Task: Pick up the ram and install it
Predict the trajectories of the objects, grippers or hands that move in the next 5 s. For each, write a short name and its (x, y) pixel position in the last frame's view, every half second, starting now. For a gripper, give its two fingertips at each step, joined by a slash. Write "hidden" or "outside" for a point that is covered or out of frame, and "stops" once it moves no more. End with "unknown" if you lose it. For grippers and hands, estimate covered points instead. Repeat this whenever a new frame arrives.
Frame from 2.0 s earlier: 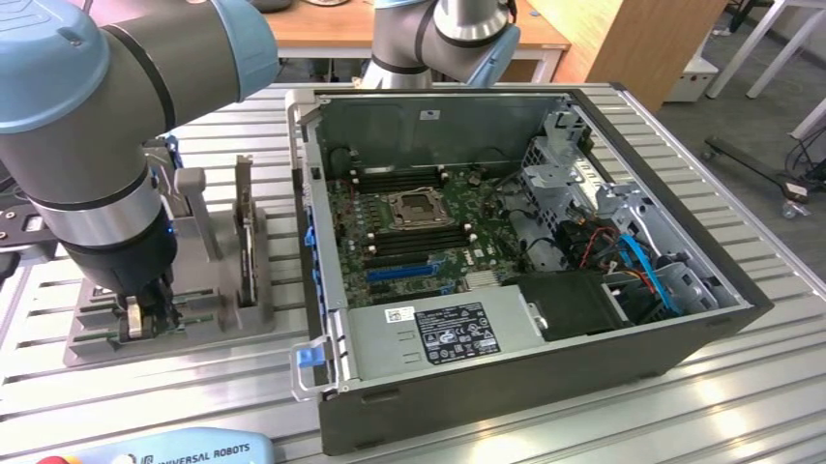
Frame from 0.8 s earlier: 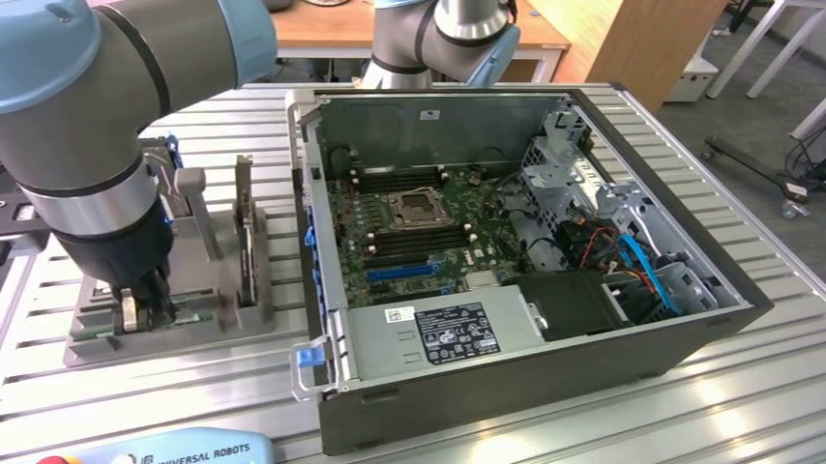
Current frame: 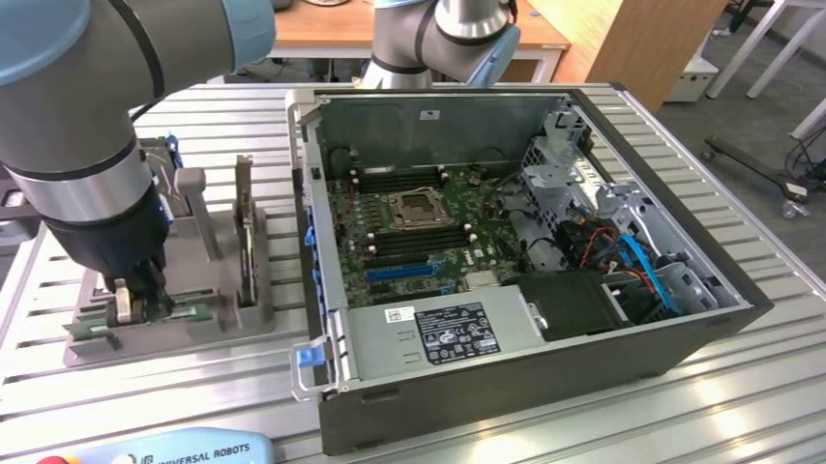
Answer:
green RAM stick: (138, 321) (134, 314) (129, 307) (122, 297) (115, 288) (108, 278) (100, 269) (92, 258) (84, 248) (76, 237) (67, 226)
gripper: (159, 312)/(159, 314) (156, 307)/(156, 308) (152, 299)/(152, 301) (147, 290)/(147, 292) (141, 280)/(141, 281) (136, 270)/(135, 272) (130, 260)/(129, 261) (124, 250)/(124, 251) (118, 240)/(118, 241) (112, 229)/(112, 230) (106, 217)/(105, 219)

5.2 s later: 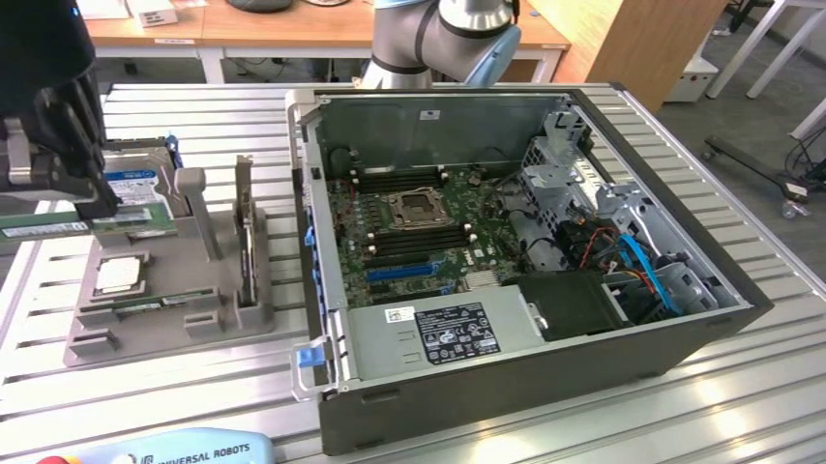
green RAM stick: (63, 222) (54, 210) (50, 202) (52, 198) (54, 195) (56, 191) (66, 188) (98, 186) (128, 184) (161, 181) (195, 178)
gripper: (102, 212)/(102, 213) (95, 198)/(94, 200) (87, 185)/(87, 186) (82, 176)/(81, 177) (82, 175)/(81, 177) (87, 175)/(86, 177) (104, 174)/(104, 175) (132, 172)/(132, 174) (164, 170)/(163, 172) (196, 169)/(196, 170) (227, 167)/(227, 168)

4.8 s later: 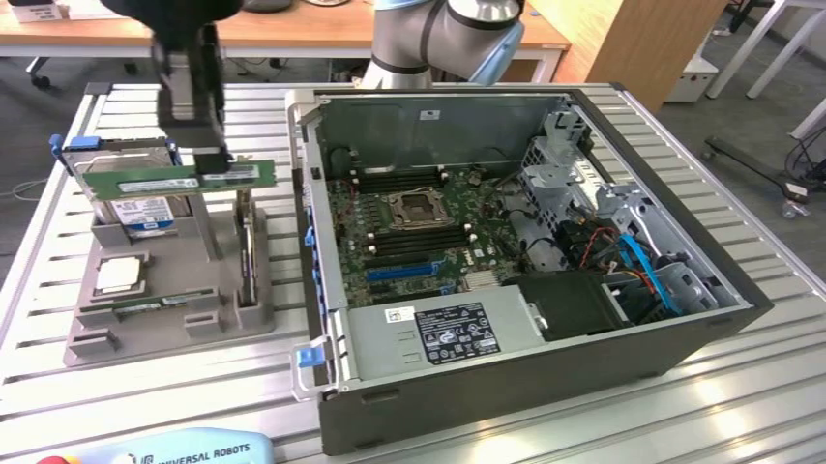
green RAM stick: (181, 179) (218, 177) (249, 176) (277, 174) (302, 172) (329, 170) (366, 168) (401, 166) (436, 164) (463, 162) (462, 160)
gripper: (215, 168)/(215, 169) (246, 166)/(246, 167) (275, 164)/(275, 166) (304, 162)/(304, 164) (330, 161)/(331, 162) (357, 159)/(358, 160) (388, 157)/(388, 159) (422, 155)/(422, 157) (481, 152)/(482, 153) (490, 151)/(491, 152) (489, 150)/(490, 151)

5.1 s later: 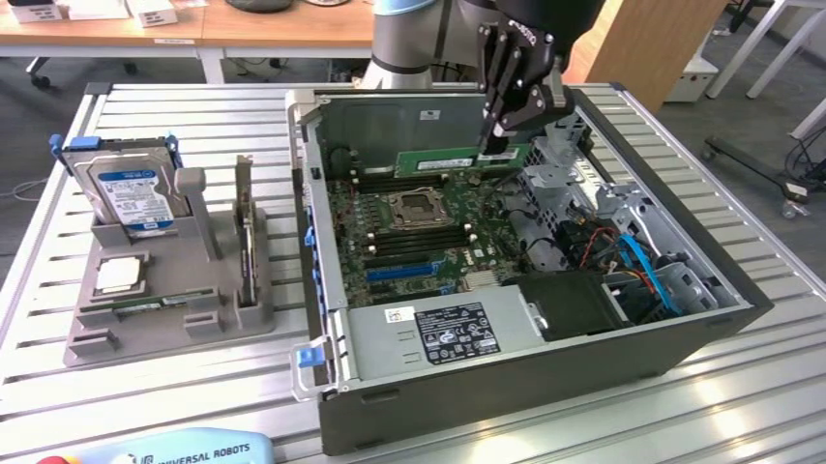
green RAM stick: (462, 160) (457, 153) (452, 145) (448, 137) (443, 131) (440, 126) (439, 126) (438, 130) (437, 136) (436, 141) (435, 147)
gripper: (489, 149)/(490, 150) (484, 142)/(485, 143) (478, 134)/(479, 135) (473, 126)/(474, 127) (468, 119)/(469, 120) (465, 115)/(466, 116) (465, 114)/(465, 115) (463, 119)/(464, 120) (461, 126)/(462, 127) (460, 133)/(460, 134) (458, 138)/(459, 139)

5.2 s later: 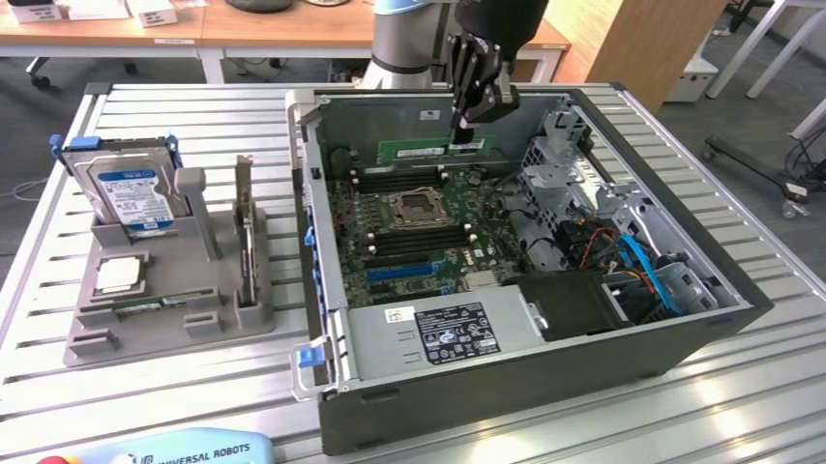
green RAM stick: (435, 150) (436, 150) (445, 150) (448, 150) (447, 152) (447, 155) (447, 156) (446, 158) stops
gripper: (458, 139)/(458, 140) (459, 139)/(460, 140) (467, 139)/(467, 140) (471, 139)/(472, 140) (470, 142)/(471, 143) (469, 145)/(470, 146) (469, 147)/(469, 148) (469, 148)/(469, 149) (469, 148)/(469, 149) (468, 149)/(469, 150) (467, 154)/(467, 155)

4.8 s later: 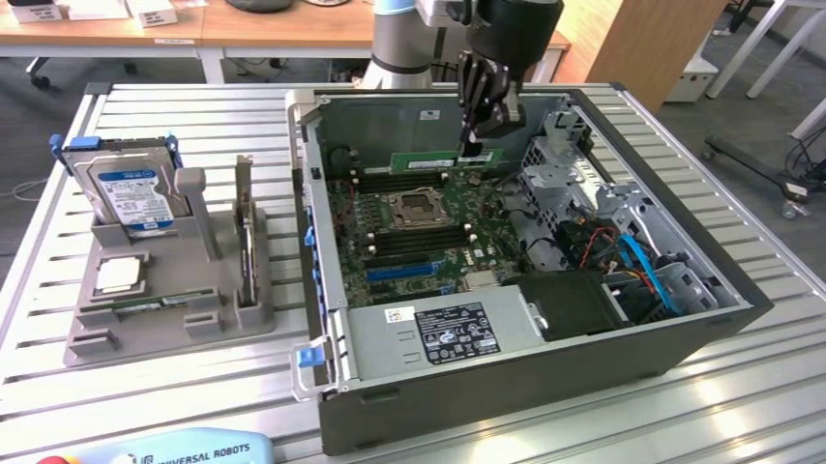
green RAM stick: (445, 161) (444, 167) (443, 172) (441, 177) (440, 183) (439, 187) (438, 191) (438, 196) (436, 200) stops
gripper: (467, 152)/(468, 153) (466, 158)/(466, 159) (464, 163)/(464, 165) (463, 169)/(463, 170) (461, 174)/(462, 175) (460, 179)/(460, 180) (458, 183)/(459, 184) (457, 188)/(457, 189) (456, 193)/(456, 194) (455, 197)/(455, 198) (454, 200)/(454, 201)

